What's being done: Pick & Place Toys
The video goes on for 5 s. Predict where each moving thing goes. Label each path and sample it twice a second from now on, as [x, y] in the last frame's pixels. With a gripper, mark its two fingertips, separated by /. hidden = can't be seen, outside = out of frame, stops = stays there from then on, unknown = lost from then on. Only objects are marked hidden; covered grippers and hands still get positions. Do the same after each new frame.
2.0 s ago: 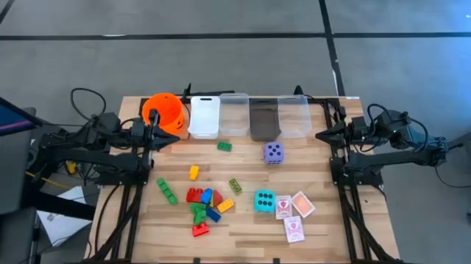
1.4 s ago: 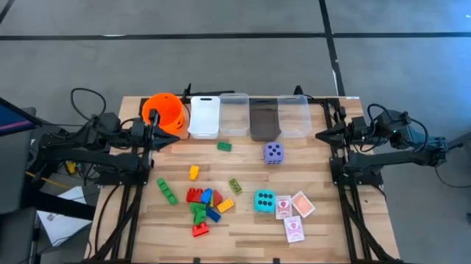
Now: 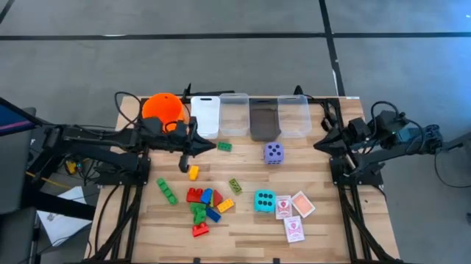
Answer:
robot's left gripper: [217, 148]/[217, 148] [183, 138]/[183, 138] [181, 145]/[181, 145] [180, 144]/[180, 144] [179, 141]/[179, 141] [179, 137]/[179, 137] [181, 137]/[181, 137] [190, 139]/[190, 139] [202, 131]/[202, 131] stops
robot's right gripper: [311, 149]/[310, 148] [276, 150]/[275, 149] [277, 167]/[277, 167] [282, 163]/[282, 163] [276, 136]/[276, 136] [308, 125]/[308, 125] [303, 159]/[303, 159] [302, 158]/[303, 156] [309, 141]/[310, 140] [306, 143]/[306, 143] [290, 151]/[290, 151]

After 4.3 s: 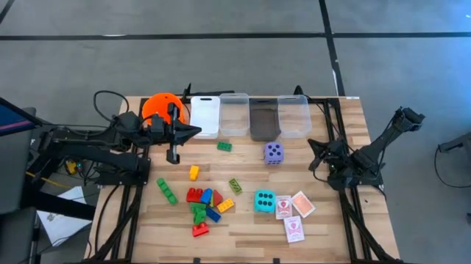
purple die: [273, 153] [273, 153] [273, 153] [273, 153] [273, 153] [273, 153] [273, 153] [273, 153] [271, 152] [269, 152] [263, 157]
robot's right gripper: [309, 140]/[309, 140] [297, 151]/[297, 151] [290, 148]/[290, 148] [289, 149]/[289, 149] [289, 150]/[289, 150] [289, 150]/[289, 143] [286, 153]/[288, 140] [283, 161]/[284, 147] [277, 158]/[278, 144] [275, 161]/[276, 148] [271, 173]/[271, 159]

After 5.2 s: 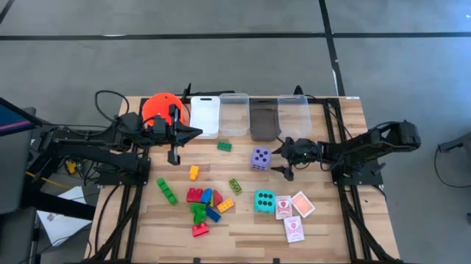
robot's right gripper: [270, 168]/[272, 154] [269, 165]/[272, 153] [270, 178]/[271, 165] [266, 184]/[263, 168] [266, 186]/[262, 169] [257, 168]/[261, 152] [267, 167]/[273, 150] [271, 177]/[274, 160] [266, 166]/[275, 152] [266, 162]/[275, 149] [266, 162]/[275, 147]

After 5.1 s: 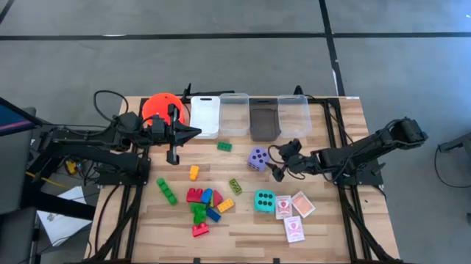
purple die: [258, 158] [255, 159] [237, 160] [219, 160] [216, 163] [216, 163] [217, 163] [217, 162] [219, 161] [222, 159] [223, 161]
robot's left gripper: [202, 130]/[202, 130] [202, 130]/[202, 130] [202, 130]/[202, 130] [202, 130]/[202, 130] [204, 134]/[204, 134] [202, 142]/[202, 142] [201, 159]/[201, 159] [201, 161]/[201, 161] [208, 158]/[208, 158] [211, 157]/[211, 157] [213, 155]/[213, 155]
robot's right gripper: [266, 163]/[275, 148] [257, 169]/[266, 155] [246, 166]/[255, 152] [242, 164]/[249, 154] [238, 170]/[241, 157] [233, 166]/[233, 153] [229, 162]/[227, 150] [226, 164]/[224, 152] [227, 165]/[225, 152] [228, 167]/[226, 152] [231, 174]/[229, 157]

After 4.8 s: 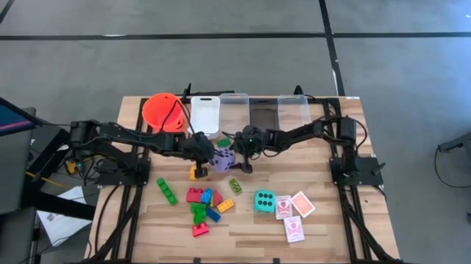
robot's left gripper: [213, 156]/[213, 156] [213, 157]/[213, 157] [214, 164]/[214, 164] [212, 163]/[212, 163] [208, 160]/[208, 160] [204, 154]/[204, 154] [219, 144]/[219, 144] [207, 149]/[207, 149] [200, 144]/[200, 144] [205, 153]/[205, 153] [215, 165]/[215, 165]
robot's right gripper: [230, 171]/[227, 155] [231, 168]/[231, 151] [235, 163]/[237, 146] [236, 170]/[238, 153] [240, 174]/[240, 157] [259, 178]/[259, 158] [262, 163]/[261, 143] [245, 166]/[242, 146] [243, 163]/[242, 144] [235, 163]/[234, 146] [234, 165]/[232, 148]

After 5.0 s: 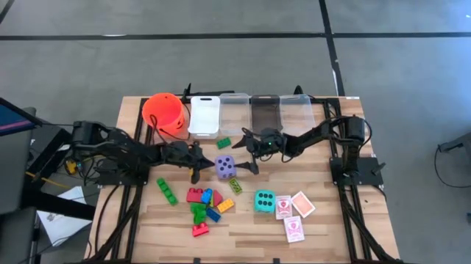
robot's right gripper: [234, 165]/[232, 148] [236, 170]/[233, 153] [237, 172]/[236, 155] [237, 166]/[238, 148] [238, 164]/[240, 147] [238, 163]/[241, 145] [238, 164]/[242, 147] [241, 171]/[246, 153] [241, 174]/[246, 156] [237, 175]/[241, 157] [231, 174]/[235, 156]

